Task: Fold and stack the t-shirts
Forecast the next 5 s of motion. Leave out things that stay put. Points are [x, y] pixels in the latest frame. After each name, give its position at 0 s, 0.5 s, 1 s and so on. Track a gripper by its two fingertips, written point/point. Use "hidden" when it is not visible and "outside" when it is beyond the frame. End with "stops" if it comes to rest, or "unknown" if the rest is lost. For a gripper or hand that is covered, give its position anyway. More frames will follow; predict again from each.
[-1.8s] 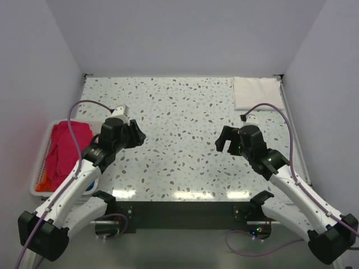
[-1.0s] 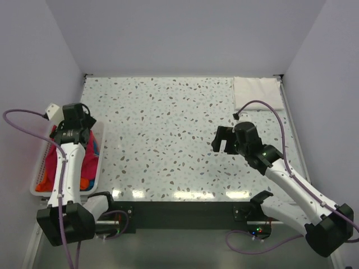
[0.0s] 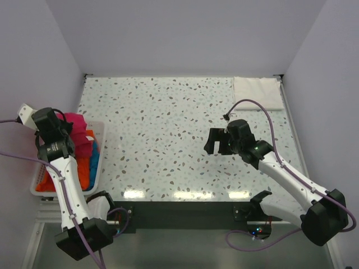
crimson t-shirt: [73, 136] [92, 90] [145, 105] [174, 131] [179, 135] [179, 134] [184, 130] [178, 127] [185, 125] [189, 124] [189, 124]
robot's left gripper: [63, 125]/[63, 124] [85, 80]/[86, 79] [143, 87]/[144, 86] [165, 118]/[178, 117] [142, 142]/[149, 140] [142, 148]/[150, 146] [142, 129]/[142, 129] [109, 88]/[109, 88] [121, 89]/[121, 89] [126, 103]/[138, 97] [134, 148]/[142, 145]
robot's right gripper: [205, 148]/[222, 147] [202, 142]/[218, 141] [205, 134]/[222, 133] [201, 136]/[218, 135] [182, 157]/[195, 153] [185, 156]/[195, 154] [209, 132]/[209, 132] [247, 100]/[247, 100] [257, 96]/[257, 96] [241, 98]/[256, 105] [239, 145]/[250, 151]

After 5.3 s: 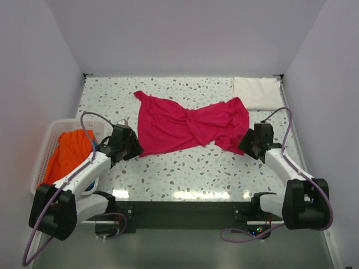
crimson t-shirt: [189, 124] [189, 124] [189, 124] [191, 122] [191, 106] [186, 105] [185, 98] [182, 72] [181, 75] [183, 117] [184, 126]
robot's left gripper: [135, 154]/[143, 151] [138, 156]/[144, 153] [139, 155]/[144, 153] [141, 140]/[141, 140] [109, 85]/[109, 85] [80, 52]/[80, 52] [124, 39]/[124, 39] [86, 17]/[86, 17] [120, 110]/[120, 110] [123, 152]/[123, 152] [119, 145]/[119, 145]
robot's right gripper: [239, 147]/[247, 152] [238, 147]/[245, 151] [238, 146]/[243, 150] [240, 141]/[240, 141] [267, 87]/[267, 87] [300, 54]/[300, 54] [243, 30]/[243, 30] [250, 15]/[250, 15] [236, 117]/[236, 117] [236, 160]/[236, 160] [236, 139]/[236, 139]

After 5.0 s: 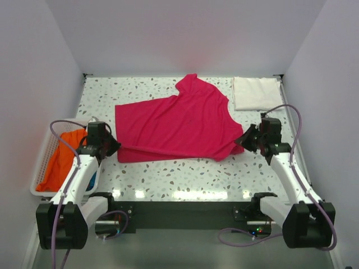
robot's left gripper: [119, 146]/[119, 146] [119, 144]/[119, 144] [118, 141]/[118, 141] [119, 137]/[119, 137] [120, 134]/[120, 134] [114, 132]/[122, 125] [128, 146]/[132, 143] [127, 152]/[131, 149] [127, 152]/[130, 150] [122, 151]/[130, 145] [118, 155]/[126, 149]
robot's right gripper: [236, 141]/[236, 141] [233, 123]/[233, 123] [231, 118]/[231, 118] [229, 114]/[229, 114] [228, 110]/[228, 110] [223, 111]/[230, 115] [210, 128]/[217, 131] [208, 127]/[209, 128] [198, 114]/[201, 115] [216, 115]/[229, 119] [234, 135]/[243, 139]

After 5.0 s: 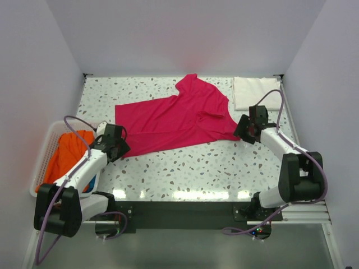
crimson t-shirt: [182, 120] [182, 120] [183, 120] [187, 126] [191, 137] stops
robot's left gripper: [118, 155]/[126, 149] [119, 155]/[126, 150] [122, 151]/[122, 151] [124, 155]/[124, 155] [122, 167]/[131, 159] [125, 134]/[133, 129] [124, 115]/[128, 113] [126, 117]/[128, 115] [125, 115]/[125, 115] stops
robot's right gripper: [234, 135]/[243, 139] [234, 138]/[240, 141] [240, 136]/[240, 136] [255, 135]/[256, 136] [255, 146]/[264, 155] [236, 125]/[245, 131] [228, 91]/[236, 94] [226, 99]/[233, 101] [223, 103]/[230, 104] [228, 104]/[228, 104] [232, 95]/[232, 95]

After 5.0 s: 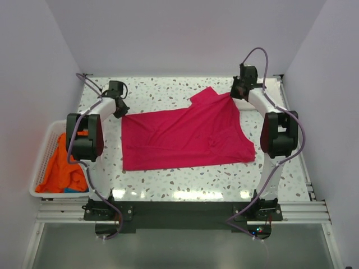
crimson t-shirt: [191, 136] [191, 136] [190, 140] [191, 144] stops
robot's left gripper: [123, 115]/[123, 115] [122, 114]/[122, 114] [120, 119]/[120, 119] [121, 135]/[121, 135] [118, 140]/[127, 133] [122, 131]/[131, 126] [125, 132]/[133, 127] [125, 132]/[133, 127] [125, 135]/[133, 130] stops
robot's right gripper: [232, 95]/[232, 95] [236, 102]/[236, 102] [240, 108]/[240, 108] [241, 122]/[241, 122] [237, 125]/[245, 129] [220, 106]/[228, 107] [218, 112]/[221, 112] [223, 109]/[223, 109] [227, 121]/[227, 121] [225, 146]/[225, 146] [219, 152]/[228, 153]

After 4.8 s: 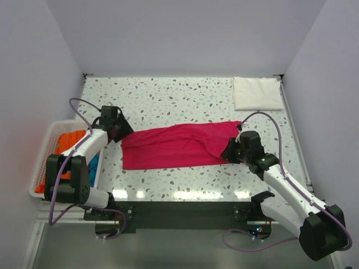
crimson t-shirt: [189, 146] [189, 146] [189, 146] [188, 146] [188, 146] [188, 146] [187, 145] [183, 143] [184, 139] [185, 138] [187, 137]
robot's left gripper: [124, 136]/[132, 131] [124, 136]/[132, 131] [124, 136]/[132, 131] [124, 136]/[132, 131] [124, 136]/[132, 131] [124, 137]/[132, 133] [138, 130]/[143, 128] [154, 145]/[159, 146] [167, 160]/[173, 160] [172, 142]/[181, 142] [155, 163]/[161, 163]
robot's right gripper: [221, 155]/[224, 155] [217, 145]/[222, 145] [209, 141]/[214, 141] [203, 145]/[203, 145] [202, 158]/[202, 158] [197, 162]/[206, 160] [214, 144]/[223, 146] [216, 135]/[225, 137] [195, 106]/[205, 105] [191, 103]/[207, 100] [182, 124]/[194, 124]

